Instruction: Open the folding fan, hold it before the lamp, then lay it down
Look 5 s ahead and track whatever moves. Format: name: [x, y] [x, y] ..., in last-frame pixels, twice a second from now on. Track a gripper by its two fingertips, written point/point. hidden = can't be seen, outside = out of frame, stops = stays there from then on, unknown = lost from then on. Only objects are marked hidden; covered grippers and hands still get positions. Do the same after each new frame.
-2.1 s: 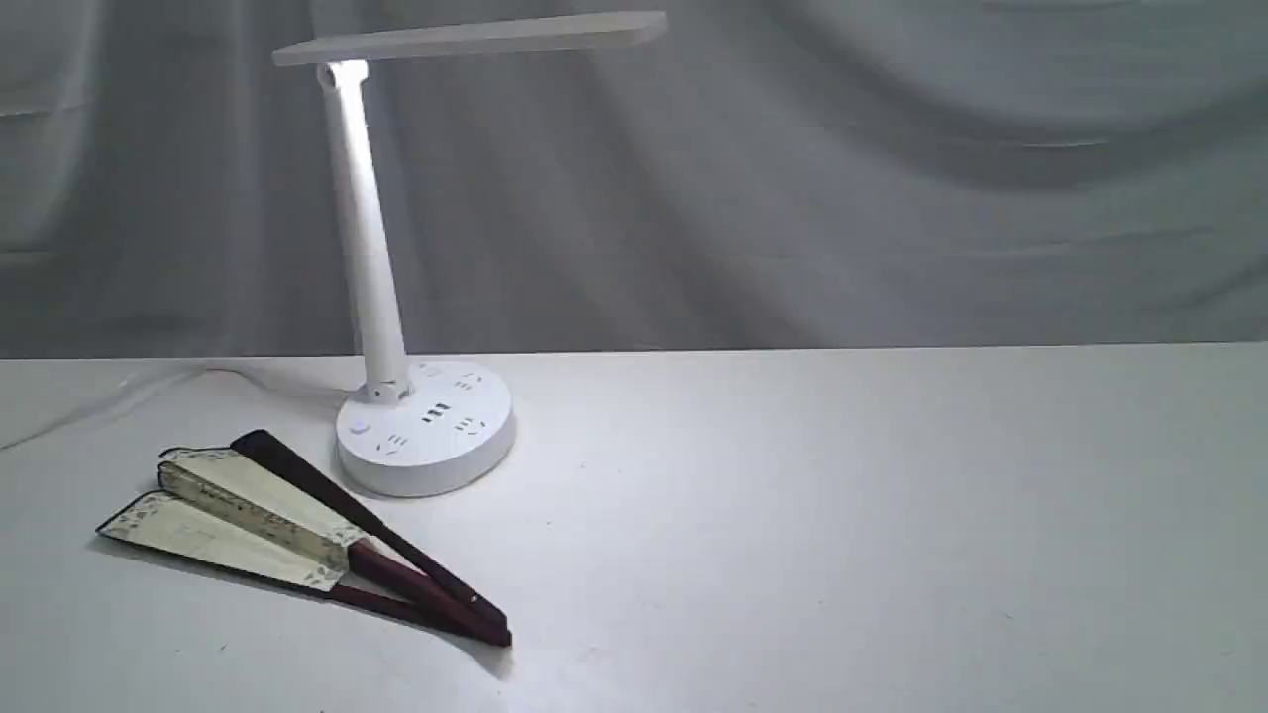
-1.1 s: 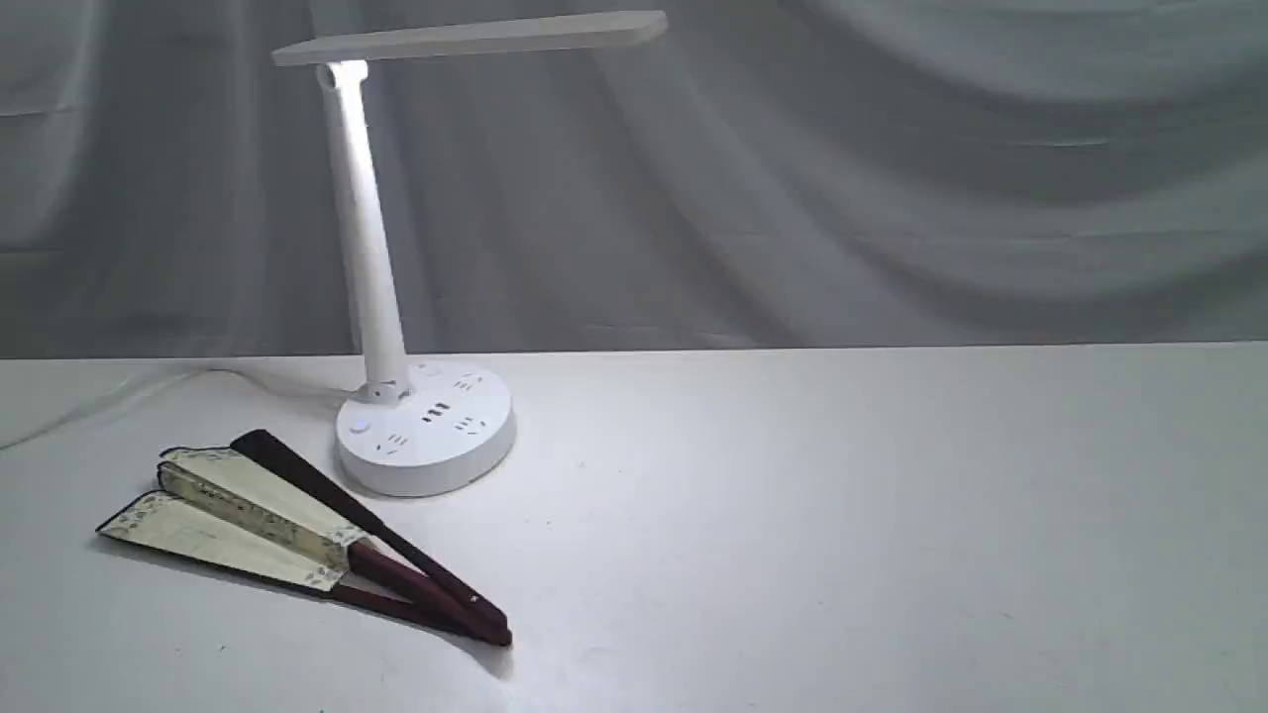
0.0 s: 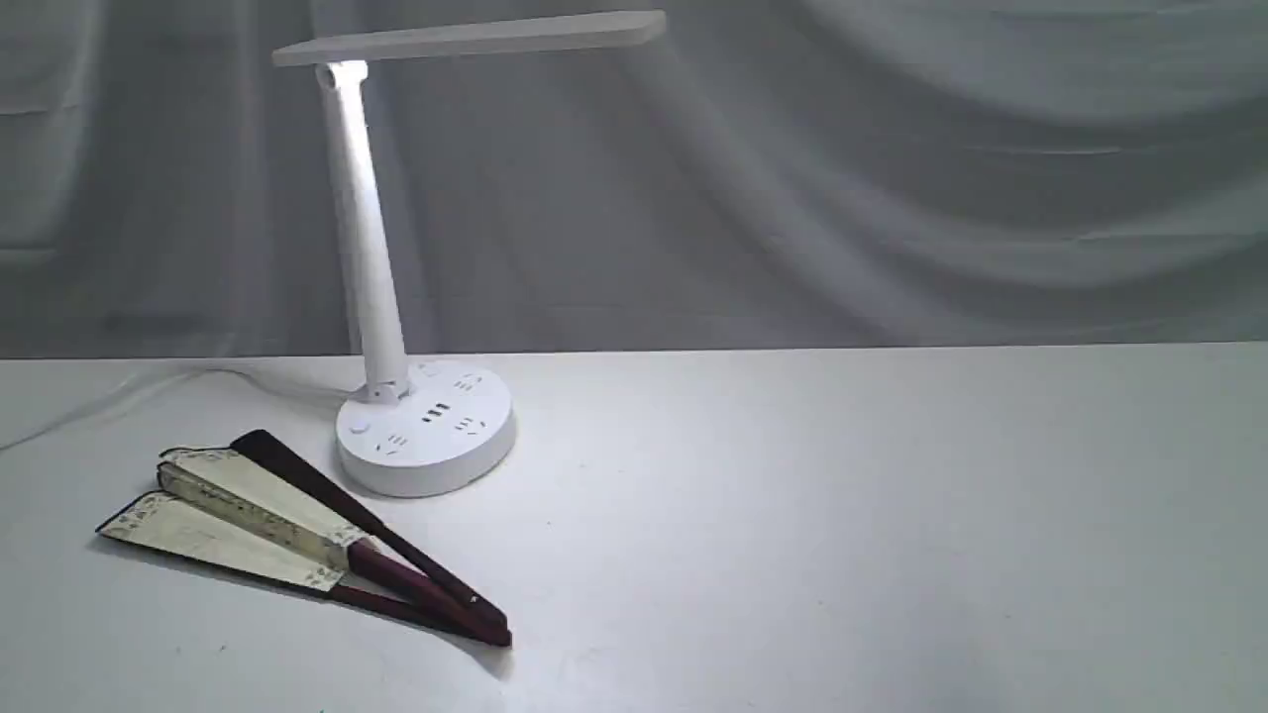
folding paper fan: [289, 533] [289, 533] [289, 533] [289, 533] [289, 533] [289, 533] [289, 533] [289, 533] [305, 523] [306, 537] [311, 569]
robot's left gripper: outside outside outside/[3, 655] stops
robot's right gripper: outside [1154, 507]/[1220, 513] [807, 484]/[866, 471] [557, 523]/[620, 499] [472, 590]/[535, 558] [458, 637]/[519, 598] [464, 642]/[524, 602] [466, 644]/[510, 614] [474, 642]/[500, 624] [453, 696]/[477, 675] outside

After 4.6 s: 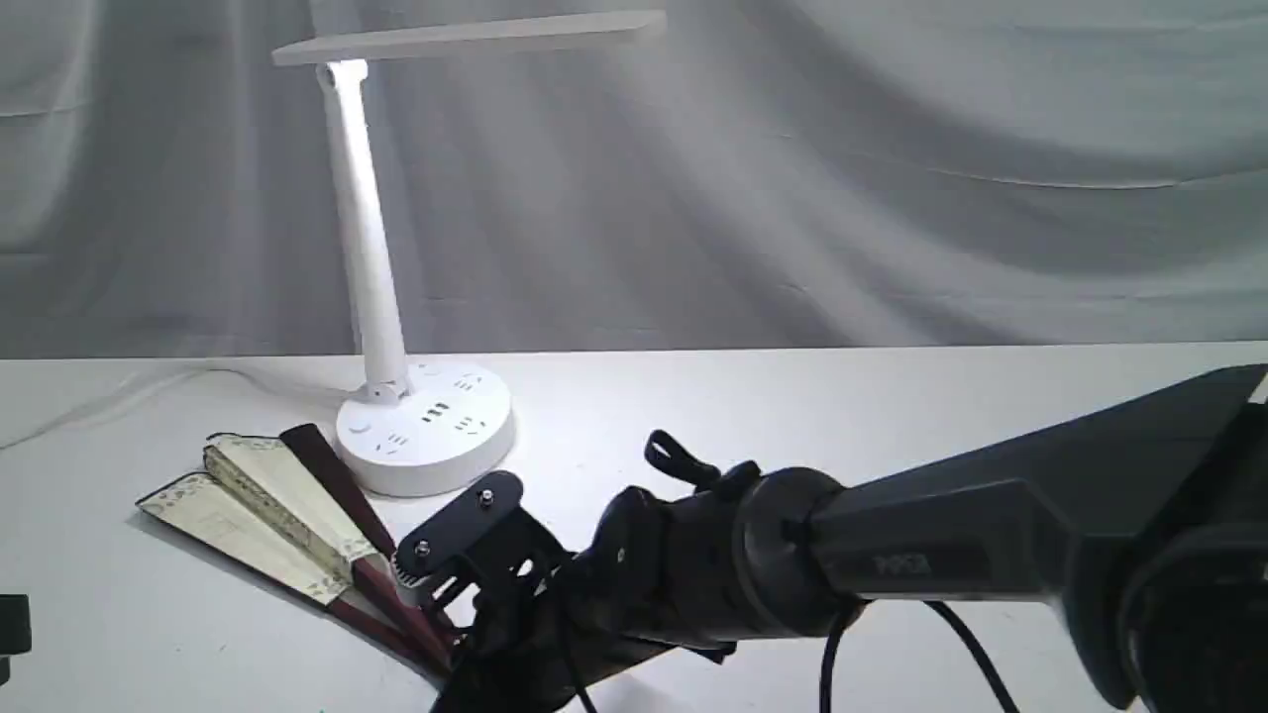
folding paper fan: [305, 541] [313, 576] [384, 603] [466, 623] [571, 622] [614, 626] [614, 626] [614, 626] [614, 626] [614, 626] [604, 628]
robot's left gripper: outside/[3, 652] outside/[3, 660] outside/[3, 661] outside/[3, 661] outside/[6, 660] outside/[48, 633] outside/[85, 709] outside outside [256, 710]/[281, 706] [256, 710]/[281, 706]
robot's right gripper: [450, 705]/[473, 683] outside outside outside outside outside [913, 604]/[944, 600] [789, 550]/[838, 550] [724, 523]/[759, 533] [693, 595]/[726, 607] [660, 614]/[695, 625]

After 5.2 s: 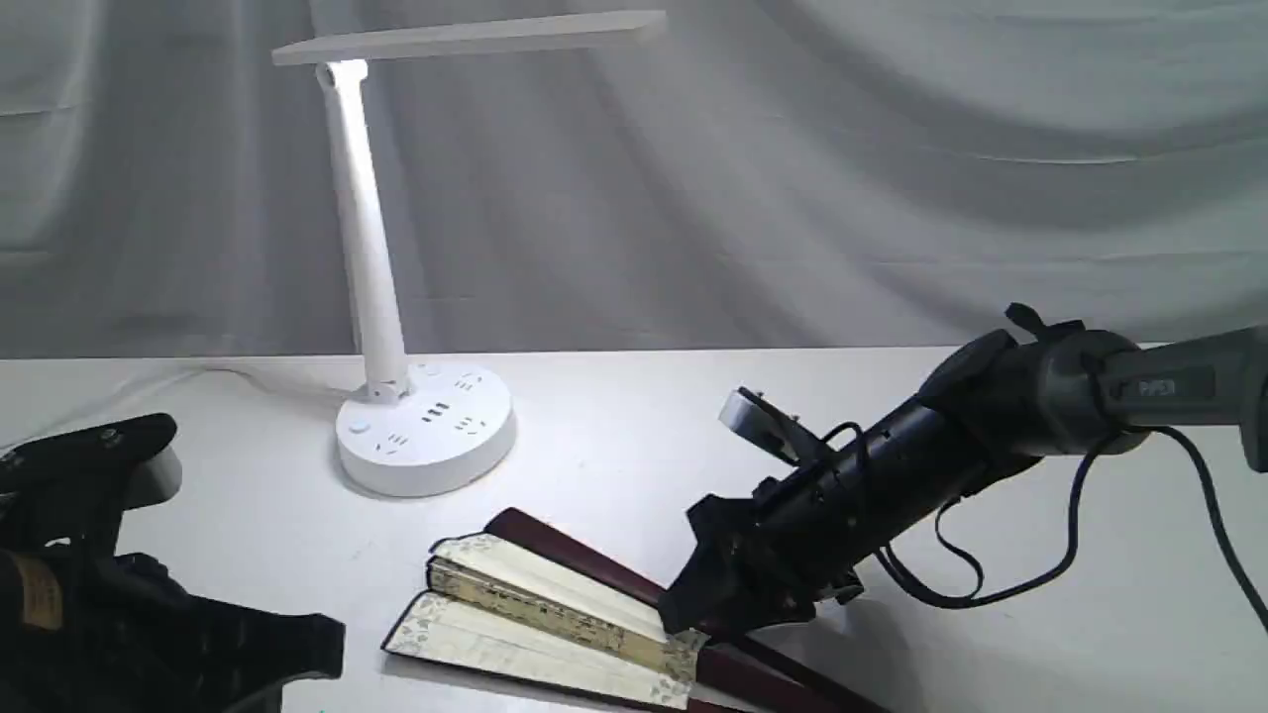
folding paper fan: [598, 630] [590, 620] [590, 600] [667, 516] [739, 469] [751, 462] [741, 479] [726, 495] [688, 502] stops
robot's left gripper: [256, 710]/[281, 706] [257, 709]/[282, 704] [257, 709]/[281, 705] [308, 635]/[339, 636] [448, 457]/[493, 474] [394, 366]/[437, 373] [455, 528]/[471, 491] [548, 574]/[554, 505] [588, 557]/[581, 491] [602, 500]/[596, 462] [605, 486]/[604, 481]
robot's right gripper: [661, 621]/[697, 633] [677, 639]/[688, 643] [671, 630]/[677, 632] [740, 505]/[745, 508] [828, 479]/[833, 484] [817, 440]/[821, 445] [807, 486]/[811, 492] [803, 527]/[807, 533] [745, 540]/[749, 546] stops

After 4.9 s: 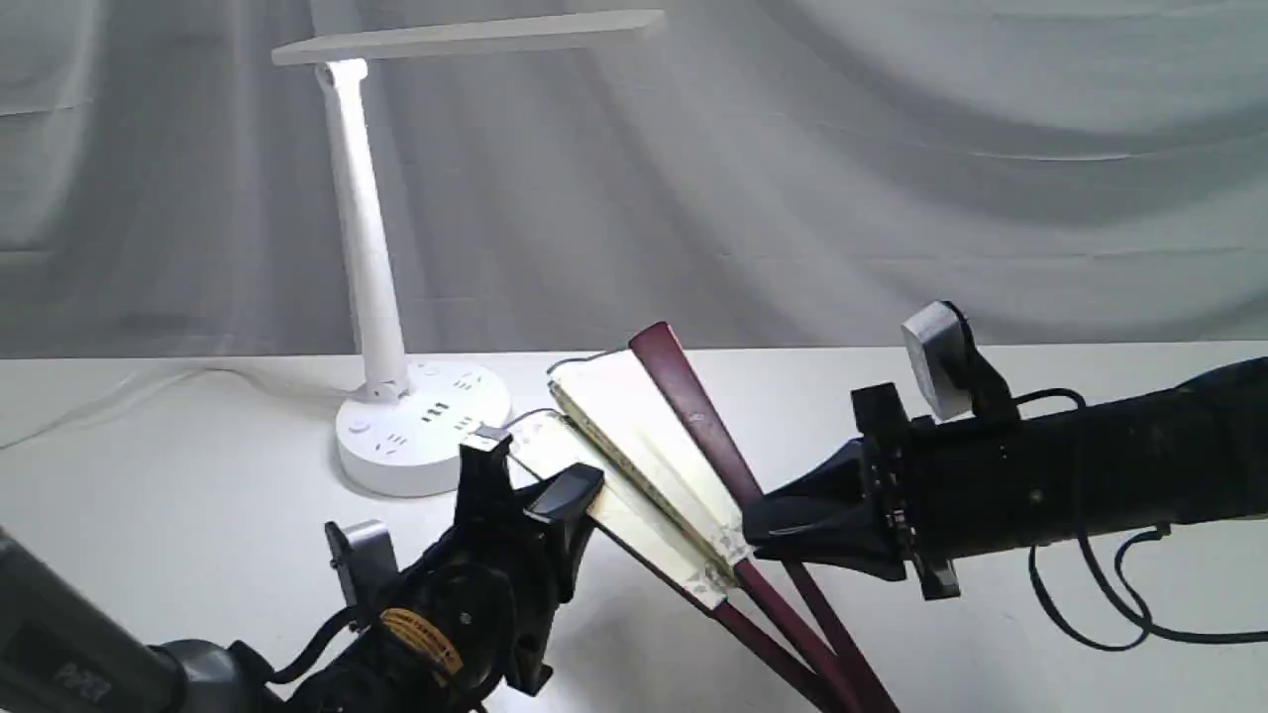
folding paper fan: [678, 501] [701, 527] [715, 519] [729, 512] [766, 498] [839, 475] [913, 452] [943, 420] stops
robot's left gripper: [602, 485]/[601, 479] [636, 500]/[635, 498] [654, 504]/[654, 501] [664, 507]/[663, 505] [656, 505]/[655, 502] [649, 488]/[649, 485] [686, 451]/[685, 447] [658, 441]/[657, 438] [634, 436]/[634, 432] [637, 433]/[636, 430] [626, 431]/[625, 428]
robot's right gripper: [743, 531]/[747, 537] [732, 498]/[750, 533] [733, 473]/[750, 509] [754, 481]/[757, 487] [790, 451]/[793, 457] [883, 405]/[885, 412] [1024, 389]/[1026, 397] [1129, 383]/[1129, 391] [1214, 426]/[1214, 435] [1265, 462]/[1264, 471] outside

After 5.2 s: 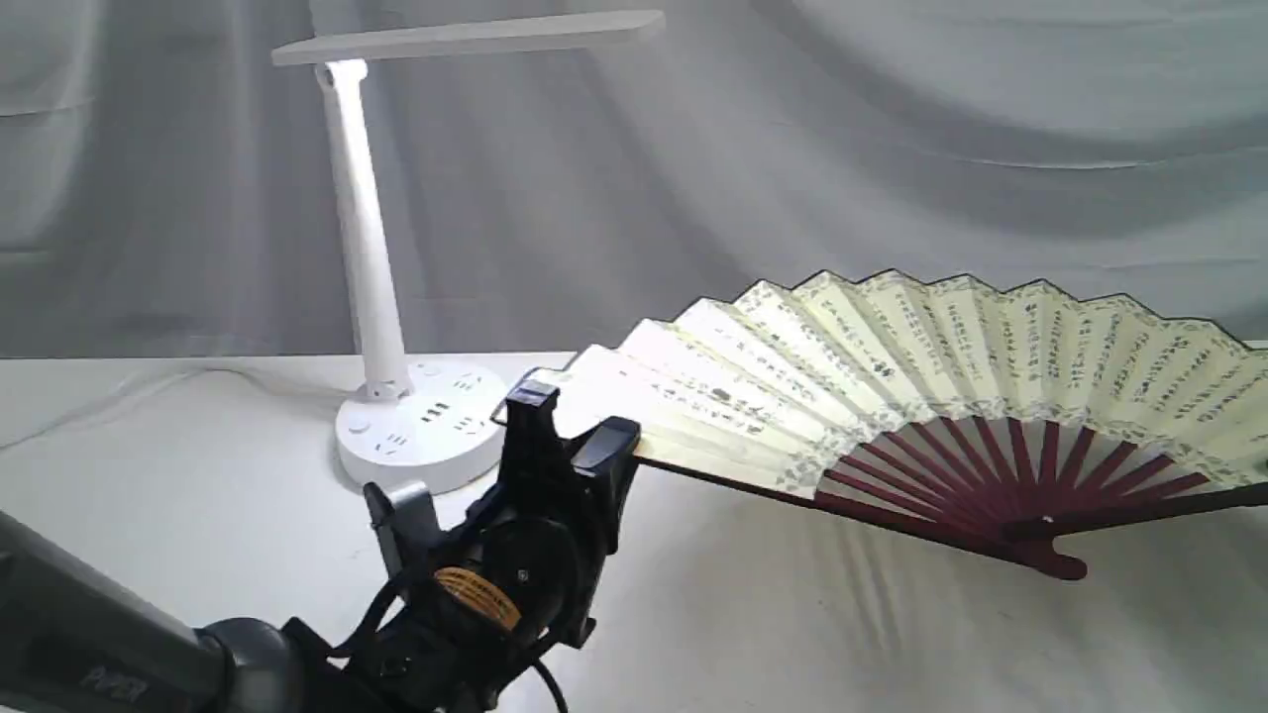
folding paper fan: [943, 412] [898, 404] [852, 396] [756, 351] [660, 306] [565, 261] [557, 238] [554, 226] [552, 209] stops
robot's left gripper: [625, 431]/[624, 428] [603, 412]/[602, 408] [501, 446]/[500, 441] [357, 434]/[355, 430] [240, 386]/[237, 381] [175, 369]/[172, 364] [177, 333]/[173, 326] [153, 321]/[148, 313] [154, 298]/[150, 290] stops
robot's right gripper: outside outside/[1266, 473] [1157, 436]/[1156, 445] [1019, 426]/[1018, 435] [928, 353]/[928, 363] [865, 256]/[866, 266] [864, 245]/[864, 255] [863, 191]/[863, 202] [864, 179]/[864, 190] stops

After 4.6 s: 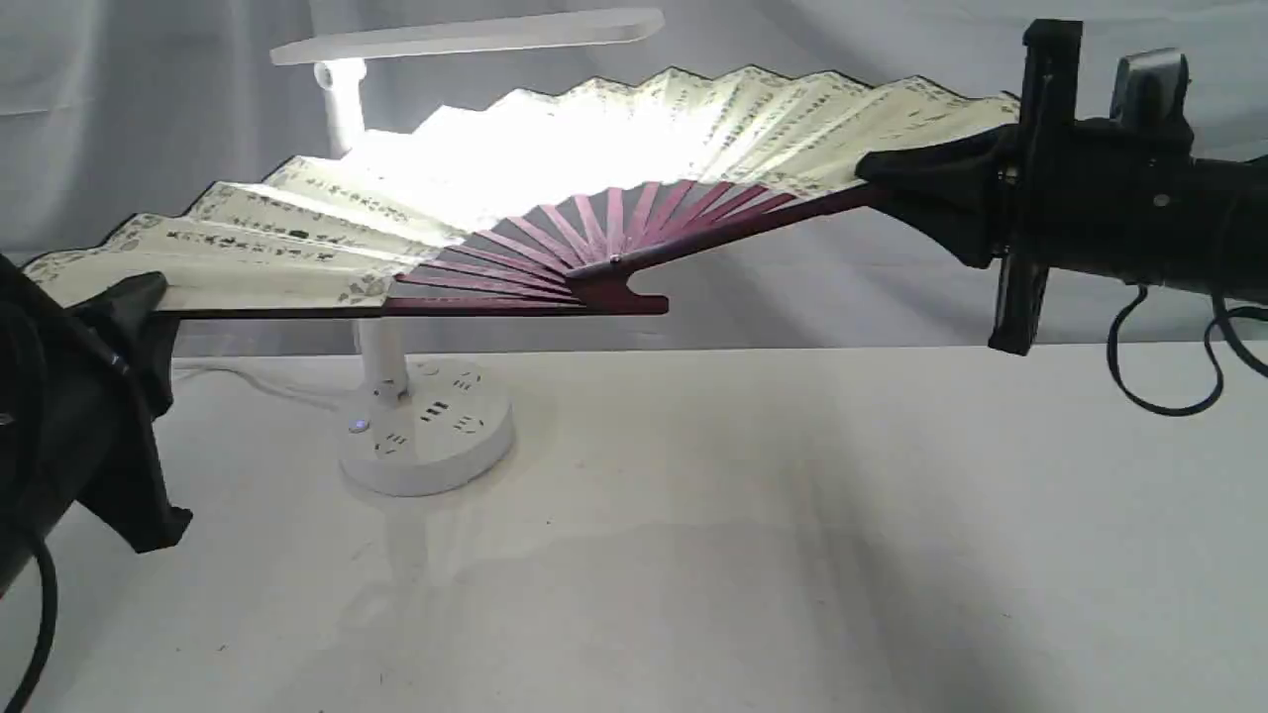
folding paper fan: [549, 202] [549, 202] [549, 202] [592, 288] [678, 390] [785, 450] [849, 485] [888, 502] [892, 492] [896, 496] [896, 509]
robot's left gripper: [151, 291]/[146, 284] [151, 291]/[146, 284] [151, 291]/[146, 284] [199, 357]/[196, 349] [295, 441]/[293, 434] [434, 492]/[433, 485] [544, 487]/[543, 480] [563, 524]/[563, 517] [593, 501]/[592, 495] [590, 496]/[583, 464] [593, 511]/[587, 473]
robot's right gripper: [866, 175]/[866, 185] [866, 175]/[866, 185] [866, 175]/[866, 185] [875, 261]/[876, 271] [957, 367]/[957, 377] [1063, 447]/[1063, 457] [1176, 494]/[1176, 504] [1151, 572]/[1152, 582] [1153, 536]/[1153, 545] [1155, 544]/[1164, 589] [1146, 540]/[1164, 619]

